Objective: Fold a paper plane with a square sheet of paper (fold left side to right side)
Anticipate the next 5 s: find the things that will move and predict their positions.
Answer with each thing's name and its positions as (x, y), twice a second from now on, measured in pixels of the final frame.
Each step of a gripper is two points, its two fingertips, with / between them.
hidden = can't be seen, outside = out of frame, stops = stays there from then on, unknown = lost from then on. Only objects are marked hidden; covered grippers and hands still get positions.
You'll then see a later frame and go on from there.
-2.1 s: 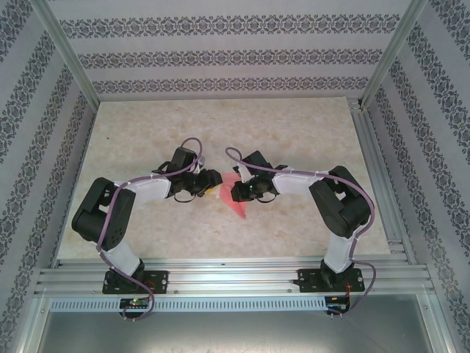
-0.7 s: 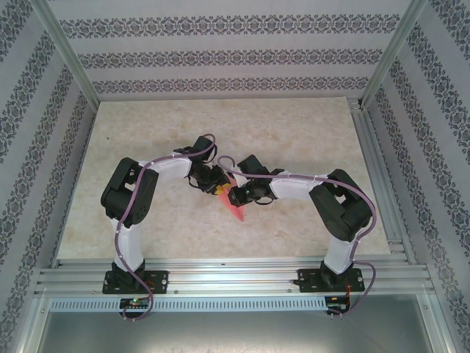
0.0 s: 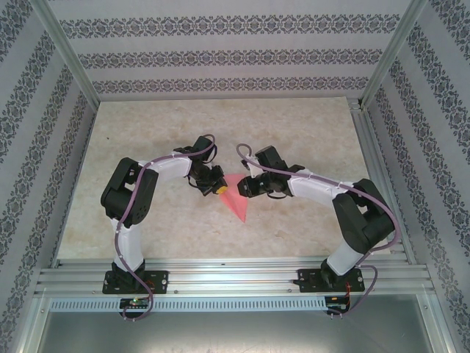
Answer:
robot's left gripper: (225, 191)/(225, 190) (225, 191)/(225, 190) (224, 190)/(224, 190) (222, 187)/(222, 187) (223, 188)/(223, 187) (224, 188)/(225, 187) (222, 190)/(224, 188) (213, 188)/(218, 183) (225, 187)/(225, 187) (223, 194)/(223, 193) (222, 194)/(223, 194)
robot's right gripper: (238, 190)/(241, 189) (237, 204)/(239, 203) (230, 203)/(233, 202) (225, 200)/(233, 199) (224, 203)/(233, 201) (227, 204)/(234, 201) (231, 203)/(234, 202) (233, 203)/(235, 203) (233, 203)/(235, 203) (232, 202)/(236, 201) (234, 197)/(236, 197)

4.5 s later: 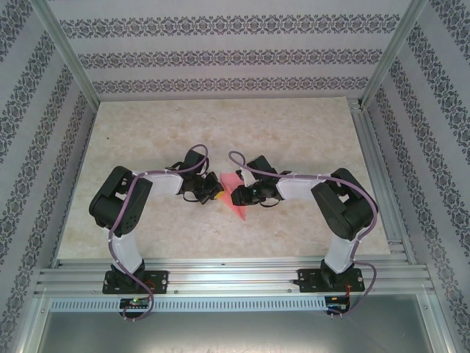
robot's right gripper: (232, 202)/(236, 201) (234, 197)/(236, 197) (236, 195)/(237, 195) (233, 197)/(234, 197) (236, 195)/(237, 195) (238, 195)/(241, 195) (237, 193)/(240, 194) (235, 190)/(239, 190) (237, 189)/(237, 189) (241, 192)/(241, 192) (241, 193)/(241, 193)

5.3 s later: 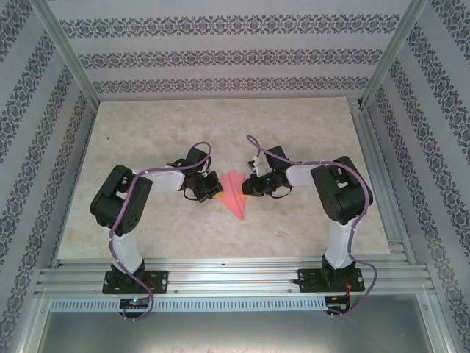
robot's left gripper: (221, 194)/(221, 194) (221, 194)/(221, 193) (221, 193)/(221, 193) (218, 182)/(222, 180) (223, 193)/(223, 193) (223, 194)/(223, 194) (223, 194)/(223, 194) (218, 186)/(222, 183) (233, 204)/(233, 204) (237, 205)/(237, 205) (235, 207)/(235, 207)

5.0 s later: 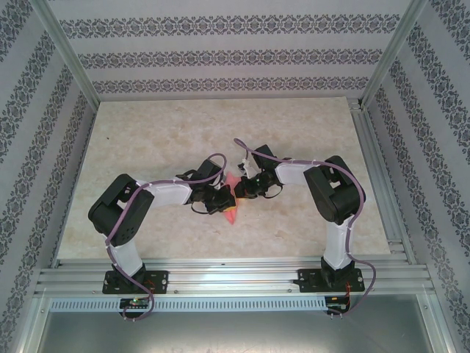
robot's right gripper: (234, 198)/(235, 198) (234, 198)/(235, 198) (234, 196)/(235, 196) (245, 184)/(249, 184) (232, 199)/(234, 199) (236, 195)/(237, 195) (235, 183)/(236, 183) (229, 193)/(230, 193) (226, 190)/(227, 190) (222, 184)/(223, 185) (242, 161)/(244, 161)

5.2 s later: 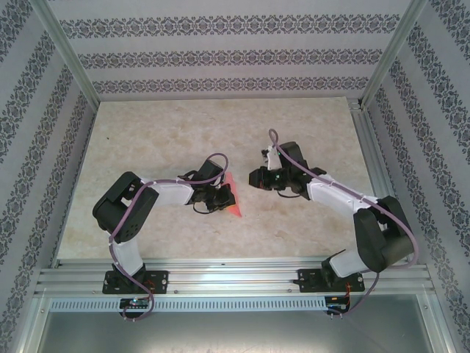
robot's right gripper: (246, 181)/(248, 181) (235, 210)/(236, 210) (234, 213)/(235, 213) (236, 216)/(237, 216) (236, 212)/(237, 212) (233, 209)/(234, 209) (233, 210)/(234, 210) (233, 214)/(235, 213) (238, 224)/(239, 224) (233, 212)/(235, 212) (232, 216)/(234, 216)

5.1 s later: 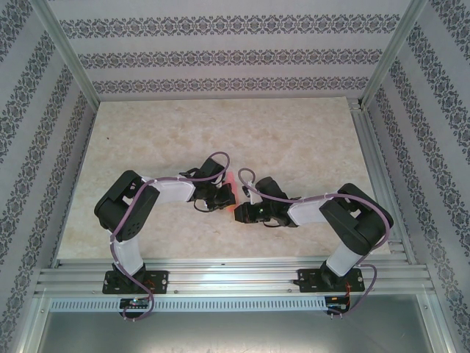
robot's left gripper: (234, 205)/(234, 205) (231, 205)/(233, 205) (223, 190)/(225, 189) (221, 192)/(223, 191) (221, 192)/(223, 191) (221, 192)/(223, 191) (222, 193)/(223, 192) (222, 194)/(224, 193) (222, 194)/(224, 193) (222, 191)/(225, 190) (223, 186)/(223, 185)
robot's right gripper: (233, 217)/(235, 217) (234, 217)/(236, 217) (234, 217)/(236, 217) (229, 200)/(233, 200) (224, 203)/(227, 203) (223, 204)/(226, 205) (224, 208)/(227, 208) (233, 218)/(236, 218) (229, 207)/(232, 207) (229, 213)/(232, 213) (229, 213)/(232, 213)

